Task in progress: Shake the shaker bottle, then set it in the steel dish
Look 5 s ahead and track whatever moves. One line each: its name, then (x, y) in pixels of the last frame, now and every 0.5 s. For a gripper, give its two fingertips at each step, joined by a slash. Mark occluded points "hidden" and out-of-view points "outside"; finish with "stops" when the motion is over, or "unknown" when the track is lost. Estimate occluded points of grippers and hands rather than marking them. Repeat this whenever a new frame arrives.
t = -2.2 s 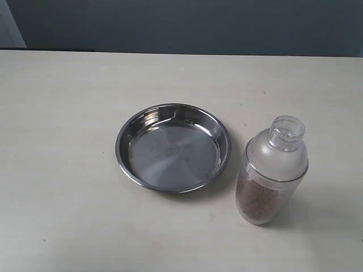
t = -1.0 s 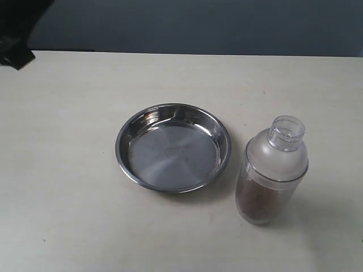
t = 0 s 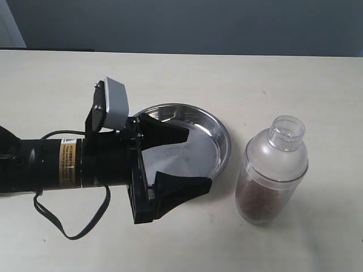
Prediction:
clear plastic shaker bottle: (272, 172) (272, 172) (272, 172) (272, 172) (272, 172) (272, 172) (273, 172) (275, 170) (278, 169) (282, 171) (283, 168)
robot's left gripper: (192, 136)/(212, 184) (199, 125)/(220, 177) (198, 120)/(222, 168) (213, 154)/(238, 202) (231, 142)/(257, 192) (249, 148)/(277, 198) (253, 142)/(281, 192) (268, 151)/(297, 202) (274, 142)/(304, 191) (284, 148)/(317, 196) (286, 145)/(319, 192)

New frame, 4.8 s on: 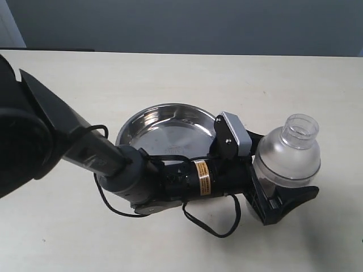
clear plastic shaker bottle: (283, 169) (282, 166) (281, 115) (216, 97) (195, 75) (174, 52) (155, 46) (164, 77) (175, 42) (175, 43) (172, 78)
robot's left gripper: (286, 145)/(319, 192) (288, 147)/(318, 188) (288, 100)/(322, 140) (215, 76)/(250, 106) (185, 8)/(231, 32) (153, 9)/(200, 31) (166, 43)/(210, 73) (168, 20)/(218, 45) (158, 62)/(203, 81) (181, 5)/(235, 38) (159, 33)/(211, 60)

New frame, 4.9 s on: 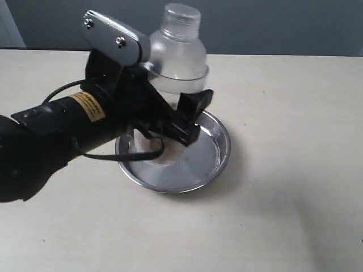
clear plastic shaker bottle: (171, 85) (175, 48) (159, 115) (147, 83) (172, 89) (159, 70) (167, 62) (158, 115) (178, 45) (179, 52) (163, 32)
robot's left gripper: (168, 60)/(214, 88) (147, 58)/(195, 79) (146, 74)/(194, 91) (173, 70)/(218, 101) (142, 67)/(189, 80) (173, 63)/(219, 91) (148, 63)/(195, 83) (153, 94)/(196, 113) outside outside/(232, 27) (158, 85)/(200, 103)

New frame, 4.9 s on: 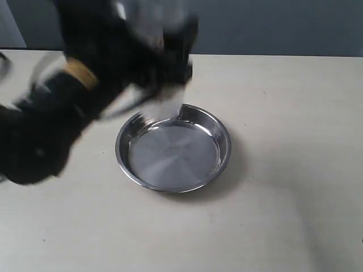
clear plastic shaker bottle: (159, 40) (181, 3) (186, 31) (181, 54) (168, 71) (165, 86) (160, 97) (164, 64) (175, 57) (179, 77) (175, 84)
robot's left gripper: (146, 28)/(197, 41) outside (182, 16)/(234, 39) (177, 31)/(226, 56) (158, 46)/(206, 68) (158, 68)/(203, 84) (150, 83)/(192, 96) (157, 73)/(200, 87) (166, 26)/(216, 48) (155, 14)/(206, 26) (173, 66)/(215, 86)

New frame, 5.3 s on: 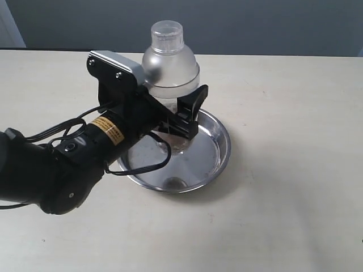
clear plastic shaker bottle: (171, 88) (166, 107) (170, 107) (173, 116) (174, 106) (176, 92) (178, 78) (180, 92) (178, 101) (174, 109) (177, 112)
robot's left gripper: (164, 70)/(206, 87) (159, 92)/(198, 107) (160, 94)/(199, 109) (165, 80)/(205, 92) outside/(222, 20) (171, 16)/(219, 39) (169, 44)/(213, 65) (173, 83)/(211, 100) (166, 90)/(204, 104) (166, 93)/(203, 107) (170, 94)/(207, 109)

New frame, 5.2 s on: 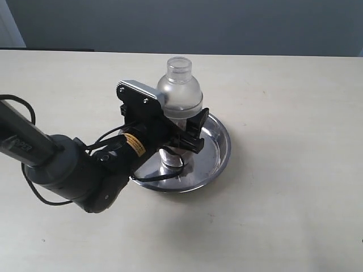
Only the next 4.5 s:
robot's left gripper: (172, 94)/(209, 110) (173, 95)/(209, 111) (173, 105)/(214, 126) (173, 93)/(216, 116) (171, 61)/(218, 87) (142, 8)/(202, 31) (137, 4)/(147, 7) (141, 28)/(142, 28) (120, 30)/(121, 30) (62, 102)/(63, 103)

